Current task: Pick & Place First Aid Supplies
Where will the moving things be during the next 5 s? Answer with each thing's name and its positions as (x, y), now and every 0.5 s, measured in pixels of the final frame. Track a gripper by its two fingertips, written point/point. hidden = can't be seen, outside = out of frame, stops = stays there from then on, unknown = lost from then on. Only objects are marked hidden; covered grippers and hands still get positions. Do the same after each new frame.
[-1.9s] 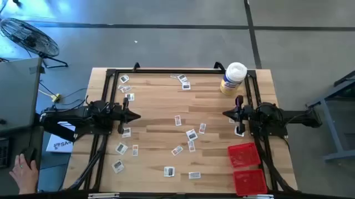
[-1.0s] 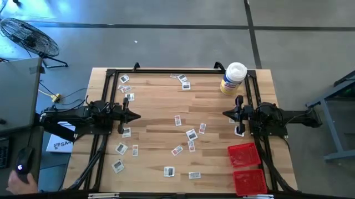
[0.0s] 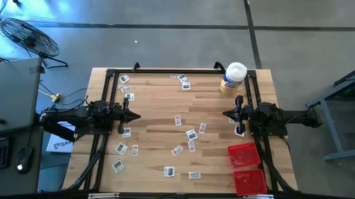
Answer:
robot's right gripper: (222, 113)/(222, 113) (223, 111)/(223, 111) (229, 100)/(229, 100) (223, 102)/(223, 102) (203, 102)/(203, 102) (184, 103)/(184, 102) (178, 112)/(179, 108) (176, 117)/(177, 113) (175, 119)/(175, 114) (175, 117)/(175, 114) (176, 115)/(177, 113)

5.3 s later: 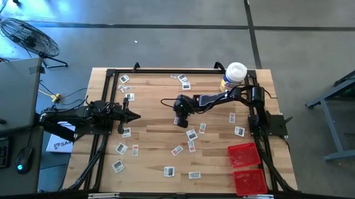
narrow white sachet with red print: (177, 119) (177, 119) hidden (235, 141) (240, 148) (247, 158) stops
robot's right gripper: (177, 116)/(177, 115) (178, 113)/(178, 113) (190, 118)/(190, 118) (233, 134)/(233, 134) (244, 147)/(244, 147) (249, 154)/(249, 153) (240, 150)/(243, 149) (199, 131)/(201, 128) (205, 124)/(207, 121) stops

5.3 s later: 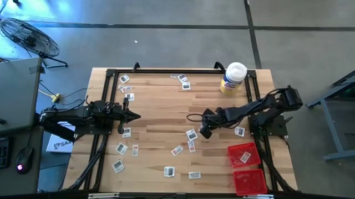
robot's right gripper: (206, 124)/(206, 124) (203, 125)/(203, 125) (204, 129)/(205, 126) (204, 128)/(205, 126) (205, 126)/(205, 126) (200, 122)/(201, 121) (197, 124)/(198, 121) (200, 125)/(201, 122) (201, 123)/(201, 123) (208, 123)/(209, 123) (207, 125)/(209, 123)

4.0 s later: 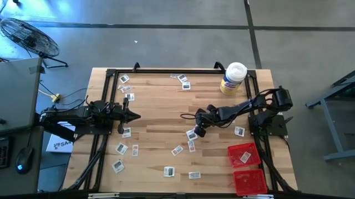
narrow white sachet with red print: (197, 128) hidden hidden hidden hidden hidden hidden hidden (215, 132) (230, 141) (240, 149)
robot's right gripper: (201, 123)/(201, 123) (208, 123)/(209, 123) (207, 125)/(209, 123) (206, 126)/(208, 124) (208, 124)/(210, 122) (215, 120)/(215, 120) (214, 121)/(214, 121) (214, 121)/(214, 121) (218, 126)/(218, 126) (229, 133)/(229, 133) (248, 147)/(248, 147)

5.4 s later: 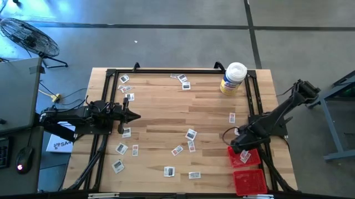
narrow white sachet with red print: (232, 118) (232, 118) (232, 118) (232, 118) (232, 118) (232, 118) (231, 122) (231, 125) (231, 125) (231, 125) (228, 122)
robot's right gripper: (248, 150)/(248, 150) (250, 151)/(250, 151) (247, 150)/(247, 150) (244, 150)/(248, 148) (236, 118)/(239, 117) (234, 112)/(239, 112) (232, 114)/(235, 114) (229, 117)/(233, 117) (229, 121)/(231, 119) (229, 122)/(231, 121) (229, 118)/(229, 118)

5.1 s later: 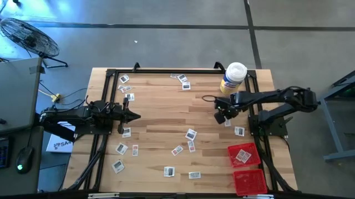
narrow white sachet with red print: (227, 122) (228, 138) (239, 156) (240, 158) (239, 157) (239, 157) (239, 157) (239, 157) hidden hidden hidden
square white wipe packet: (239, 131) (239, 131) hidden (239, 131) hidden (239, 131) (239, 131) (239, 131) (239, 140) (239, 154) (242, 168)
robot's right gripper: (227, 116)/(228, 116) (228, 132)/(228, 132) (239, 151)/(239, 151) (240, 153)/(243, 151) (232, 135)/(235, 134) (233, 133)/(235, 133) (234, 134)/(237, 134) (234, 135)/(235, 135) (234, 134)/(235, 134) (223, 141)/(223, 141) (240, 169)/(240, 169)

